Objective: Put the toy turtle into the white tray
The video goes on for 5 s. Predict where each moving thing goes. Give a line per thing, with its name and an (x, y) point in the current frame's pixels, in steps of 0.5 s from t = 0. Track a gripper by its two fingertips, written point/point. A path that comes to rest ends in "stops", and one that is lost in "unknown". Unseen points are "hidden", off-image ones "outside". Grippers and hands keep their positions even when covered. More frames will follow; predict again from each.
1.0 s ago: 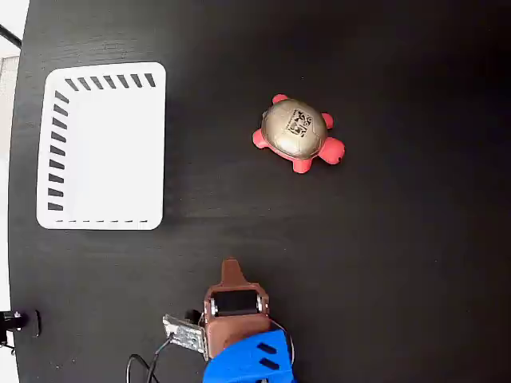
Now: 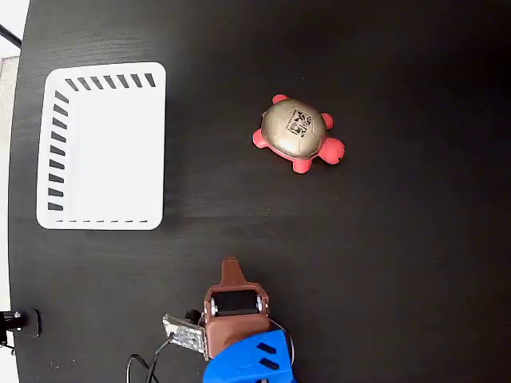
red toy turtle with gold shell: (297, 132) (297, 132) (297, 132) (297, 132) hidden hidden hidden (297, 133) (295, 134) (288, 127) (274, 111)
brown robot gripper: (230, 257)/(231, 262) (249, 231)/(249, 237) (267, 206)/(267, 212) (286, 161)/(285, 172) (294, 113)/(286, 158) (297, 105)/(286, 161) (300, 102)/(286, 167) (302, 101)/(287, 171) (301, 106)/(287, 168) (293, 100)/(282, 160) (277, 81)/(269, 146)

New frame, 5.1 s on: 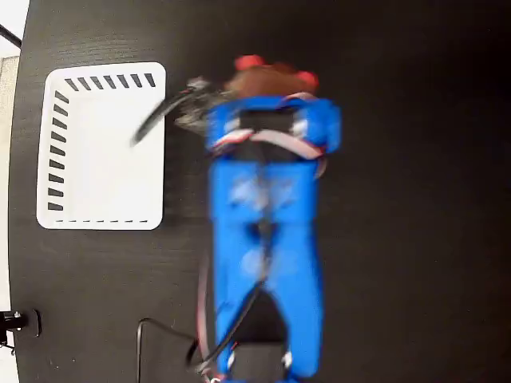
red toy turtle with gold shell: (270, 106) (163, 120) (114, 132) (96, 141) (93, 141) (108, 133) (110, 137) stops
brown robot gripper: (272, 76)/(266, 142) (154, 89)/(165, 157) (105, 102)/(117, 166) (85, 113)/(98, 174) (71, 113)/(86, 179) (72, 102)/(88, 175) (86, 111)/(98, 162) (176, 121)/(179, 133) (228, 185)/(228, 192) (237, 222)/(237, 228) (235, 243)/(236, 248)

